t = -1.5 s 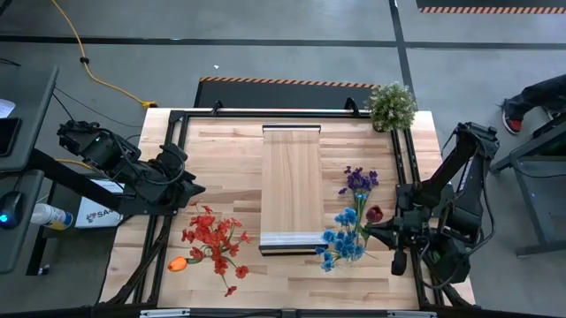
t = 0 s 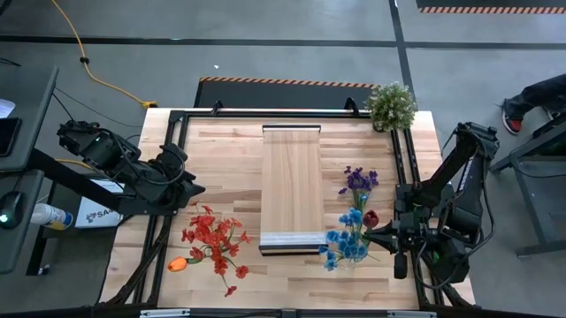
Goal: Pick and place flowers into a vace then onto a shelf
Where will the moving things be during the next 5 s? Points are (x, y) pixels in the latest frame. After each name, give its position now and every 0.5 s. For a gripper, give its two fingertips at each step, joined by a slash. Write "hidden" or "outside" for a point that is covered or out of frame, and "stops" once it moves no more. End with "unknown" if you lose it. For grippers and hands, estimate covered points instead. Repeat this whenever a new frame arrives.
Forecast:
dark red tulip: (368, 226) (366, 232) (365, 237) stops
robot's right gripper: (363, 235)/(363, 235) (363, 237)/(363, 237) (363, 240)/(363, 234) (365, 244)/(365, 236) (369, 252)/(368, 245) (379, 257)/(377, 250) (385, 228)/(383, 221) (392, 186)/(391, 179) (394, 170)/(394, 162) (397, 162)/(397, 155) (410, 135)/(410, 130)

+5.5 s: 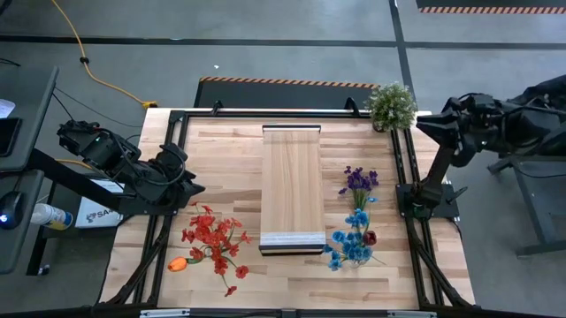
robot's right gripper: (415, 128)/(414, 123) (424, 112)/(424, 106) (426, 112)/(427, 105) (402, 155)/(402, 147) (374, 142)/(377, 136) (379, 133)/(384, 129) (378, 127)/(383, 123) (376, 133)/(381, 129) (377, 132)/(381, 128) (379, 148)/(383, 145) (381, 184)/(386, 181)

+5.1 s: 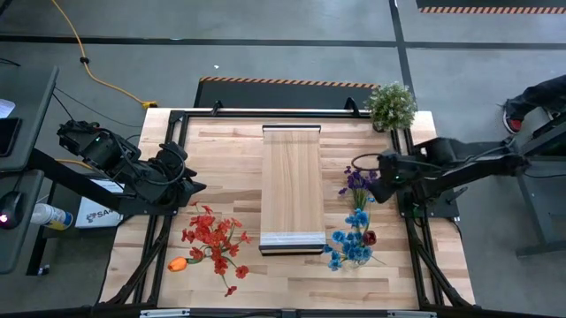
purple flower bunch: (359, 188) (359, 188) (359, 188) (359, 188) (359, 188) (359, 188) (360, 188) (361, 188) (358, 186) (355, 181) (357, 170)
robot's right gripper: (377, 190)/(381, 187) (368, 207)/(374, 204) (363, 207)/(373, 203) (360, 214)/(370, 210) (356, 213)/(365, 209) (357, 212)/(368, 208) (360, 212)/(368, 209) (361, 210)/(366, 208) (362, 206)/(363, 206) (359, 196)/(359, 196) (359, 192)/(360, 192)

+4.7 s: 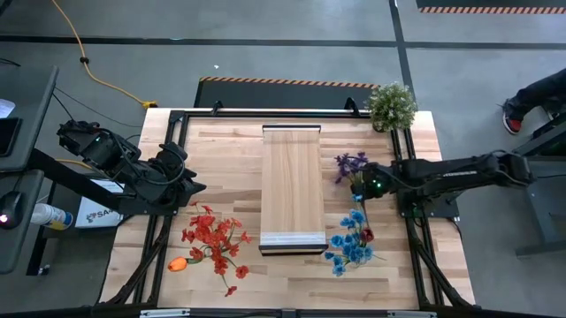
purple flower bunch: (355, 178) (359, 164) (377, 135) (402, 106) (414, 94) (420, 93) (432, 99) (442, 110) (440, 125) (454, 148) (458, 182)
robot's right gripper: (359, 195)/(360, 195) (359, 188)/(359, 188) (370, 160)/(370, 160) (392, 128)/(392, 128) (396, 119)/(397, 119) (394, 121)/(394, 120) (400, 131)/(399, 131) (411, 141)/(411, 140) (405, 157)/(404, 157) (421, 185)/(420, 185) (408, 218)/(408, 217)

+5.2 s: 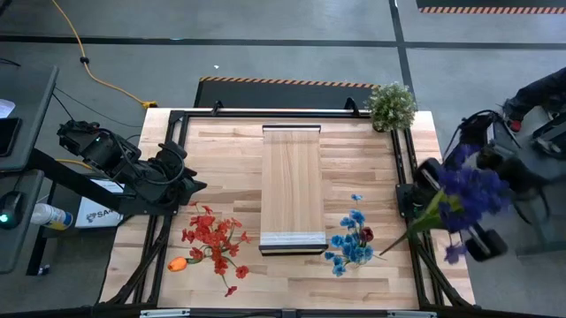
purple flower bunch: (460, 200) (472, 235) (484, 269) (480, 264) (471, 249) (440, 244) (409, 238) (396, 245) (382, 251) (376, 259) (383, 271)
robot's right gripper: (416, 231)/(415, 230) (428, 254)/(428, 254) (438, 282)/(438, 281) (433, 279)/(433, 278) (424, 253)/(424, 253) (408, 235)/(408, 235) (392, 241)/(392, 241) (374, 252)/(374, 251) (371, 254)/(371, 254) (380, 259)/(380, 259) (385, 261)/(385, 261)

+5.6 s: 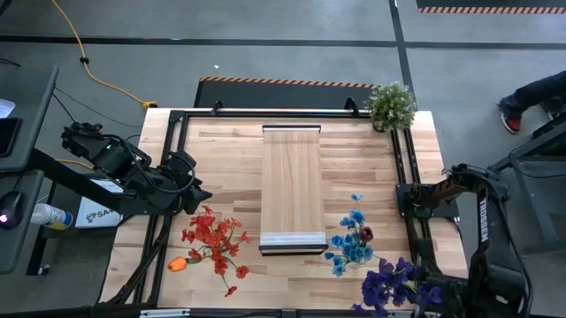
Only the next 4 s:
purple flower bunch: (392, 284) (378, 285) (365, 278) (361, 276) (359, 273) (357, 271) (355, 267) (354, 263) (355, 261)
robot's right gripper: (376, 276)/(376, 276) (371, 277)/(371, 277) (363, 262)/(363, 262) (357, 267)/(357, 267) (357, 265)/(357, 265) (357, 263)/(357, 263) stops

